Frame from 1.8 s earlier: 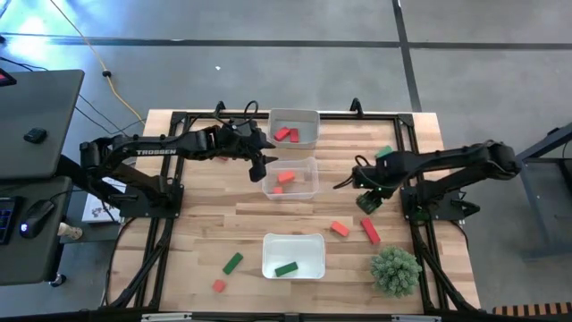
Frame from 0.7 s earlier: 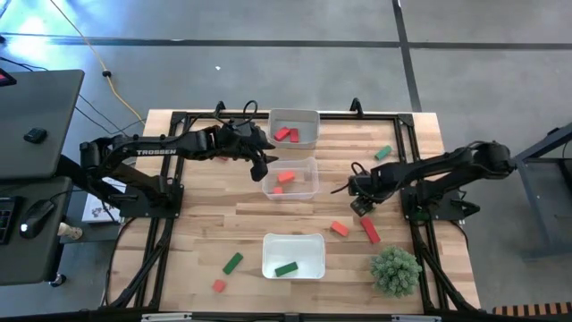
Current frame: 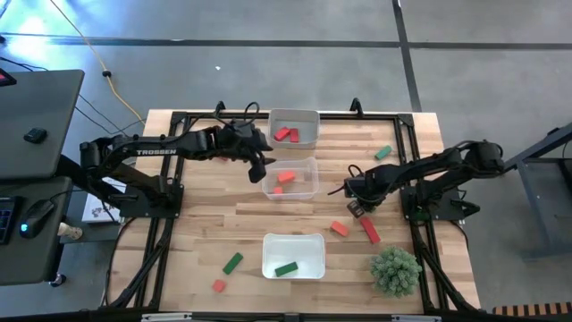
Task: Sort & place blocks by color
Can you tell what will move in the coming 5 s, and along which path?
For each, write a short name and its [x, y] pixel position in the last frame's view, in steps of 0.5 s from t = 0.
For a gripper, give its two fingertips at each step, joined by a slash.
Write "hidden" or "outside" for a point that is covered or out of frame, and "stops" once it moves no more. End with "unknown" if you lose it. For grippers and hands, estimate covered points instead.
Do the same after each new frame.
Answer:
green block: hidden hidden hidden hidden [297, 192] [290, 223] [295, 247] [298, 247] stops
robot's left gripper: [273, 151]/[275, 160] [272, 152]/[274, 161] [264, 153]/[267, 162] [259, 149]/[263, 157] [247, 158]/[252, 165] [233, 164]/[238, 170] [232, 164]/[238, 171] [232, 164]/[238, 170] [231, 159]/[237, 166] stops
robot's right gripper: [366, 206]/[369, 204] [349, 200]/[352, 198] [328, 188]/[332, 187] [306, 191]/[309, 188] [297, 199]/[298, 196] [292, 229]/[293, 226] [298, 252]/[299, 248] [305, 253]/[306, 249] stops

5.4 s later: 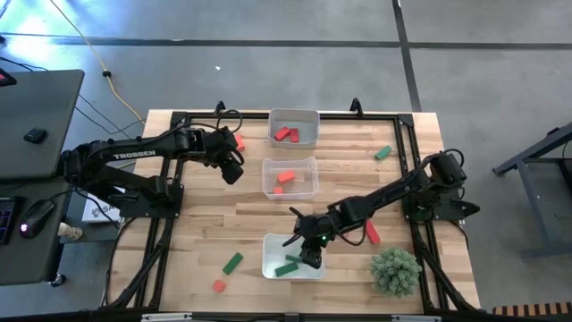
red block: hidden hidden hidden [223, 157] [223, 157] [223, 157] [223, 157] [223, 157] [223, 157] [227, 155] [236, 143]
robot's left gripper: [231, 158]/[236, 165] [225, 157]/[231, 164] [218, 144]/[224, 154] [220, 148]/[221, 160] [224, 145]/[221, 157] [222, 148]/[216, 159] [218, 148]/[213, 158] [217, 154]/[214, 157] [218, 157]/[217, 160] [222, 155]/[222, 159] [227, 144]/[227, 147]
robot's right gripper: [300, 256]/[302, 249] [294, 240]/[296, 233] [290, 215]/[292, 209] [288, 198]/[291, 193] [288, 194]/[291, 189] [288, 196]/[291, 190] [288, 196]/[291, 190] [288, 195]/[291, 190] [288, 195]/[291, 190] [287, 194]/[290, 189] [282, 174]/[286, 168]

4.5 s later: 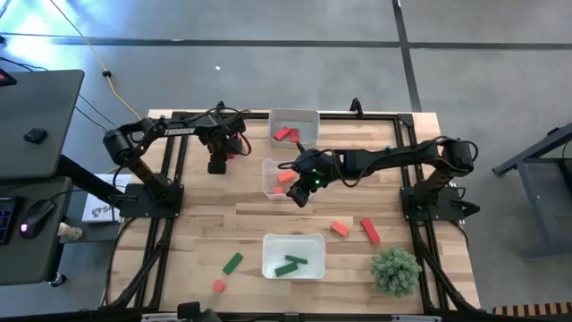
red block: [227, 155] [236, 143] [248, 133] [262, 116] [271, 117] [280, 118] [286, 123] [285, 129] [286, 130] [290, 136] [299, 140]
robot's left gripper: [222, 155]/[222, 159] [227, 144]/[227, 147] [246, 134]/[246, 138] [263, 117]/[264, 121] [272, 102]/[274, 105] [284, 110]/[285, 113] [284, 126]/[285, 129] [281, 132]/[283, 134] [281, 130]/[283, 135] [281, 127]/[284, 132] [280, 112]/[283, 119]
robot's right gripper: [287, 194]/[290, 189] [282, 174]/[286, 168] [285, 149]/[290, 144] [290, 136]/[296, 131] [298, 120]/[303, 117] [298, 120]/[304, 116] [302, 125]/[308, 122] [302, 126]/[307, 123] [303, 131]/[309, 127] [310, 138]/[316, 134] [313, 159]/[319, 154]

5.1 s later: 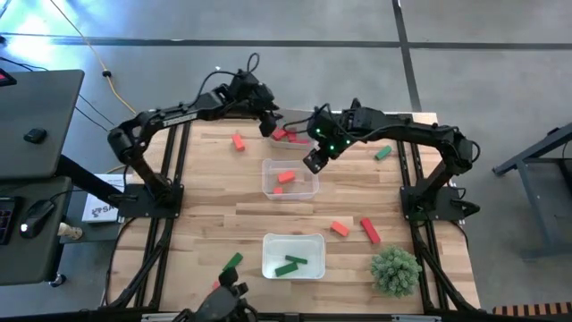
robot's left gripper: [279, 109]/[282, 116] [266, 114]/[268, 122] [267, 127]/[269, 135] [270, 155]/[271, 162] [270, 180]/[270, 188] [269, 185]/[269, 194] [269, 185]/[269, 193] [269, 185]/[269, 193] [269, 185]/[269, 193] [266, 183]/[266, 192] [259, 168]/[260, 176]
robot's right gripper: [313, 163]/[319, 157] [322, 192]/[329, 185] [328, 211]/[334, 203] [336, 221]/[342, 212] [337, 227]/[342, 216] [346, 224]/[350, 212] [350, 229]/[355, 218] [337, 231]/[343, 222] [337, 236]/[342, 226] [338, 234]/[341, 229] [339, 231]/[343, 227]

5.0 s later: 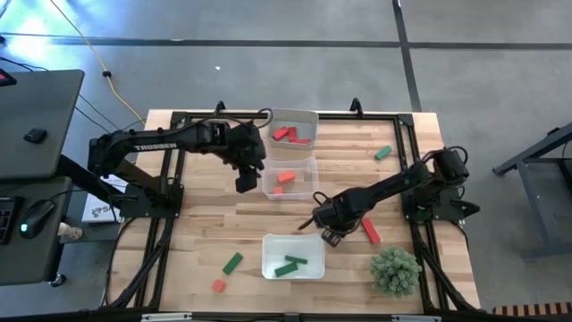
orange block: hidden hidden hidden [299, 136] [293, 138] [292, 154] [296, 170] [297, 174] [298, 174] [298, 186] [298, 189]
robot's left gripper: [259, 168]/[260, 176] [254, 146]/[256, 154] [245, 128]/[248, 136] [243, 127]/[248, 133] [242, 128]/[248, 133] [242, 138]/[247, 143] [248, 152]/[253, 157] [252, 172]/[257, 177] [252, 191]/[256, 197] [251, 194]/[256, 200] [239, 205]/[247, 211]
robot's right gripper: [339, 231]/[343, 227] [333, 210]/[338, 208] [322, 177]/[327, 175] [302, 150]/[304, 146] [292, 139]/[294, 134] [291, 162]/[293, 158] [296, 175]/[298, 171] [299, 181]/[301, 177] [299, 181]/[301, 177] [298, 182]/[302, 175] [293, 172]/[296, 164]

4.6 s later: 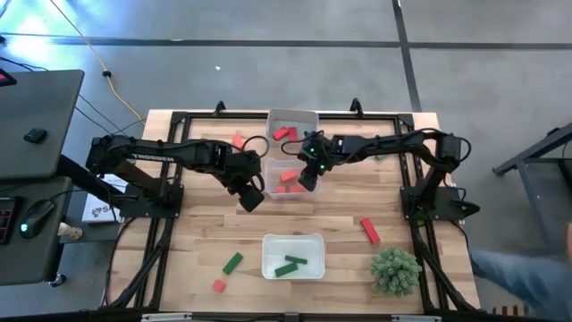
green block: [232, 263] [232, 263] [232, 263] [232, 263] hidden hidden hidden hidden hidden [256, 238] [275, 235]
robot's left gripper: [250, 194]/[256, 201] [238, 208]/[246, 215] [230, 228]/[238, 236] [222, 248]/[231, 256] [225, 259]/[234, 268] [224, 261]/[232, 270] [226, 264]/[233, 272] [228, 266]/[230, 269] [236, 259]/[238, 263] [252, 240]/[254, 244] [275, 236]/[275, 241]
robot's right gripper: [298, 181]/[302, 174] [292, 168]/[295, 160] [293, 158]/[297, 150] [292, 171]/[297, 163] [292, 187]/[296, 178] [292, 194]/[297, 185] [294, 196]/[299, 187] [295, 198]/[300, 188] [296, 190]/[302, 181] [300, 177]/[306, 168] [311, 163]/[317, 156]

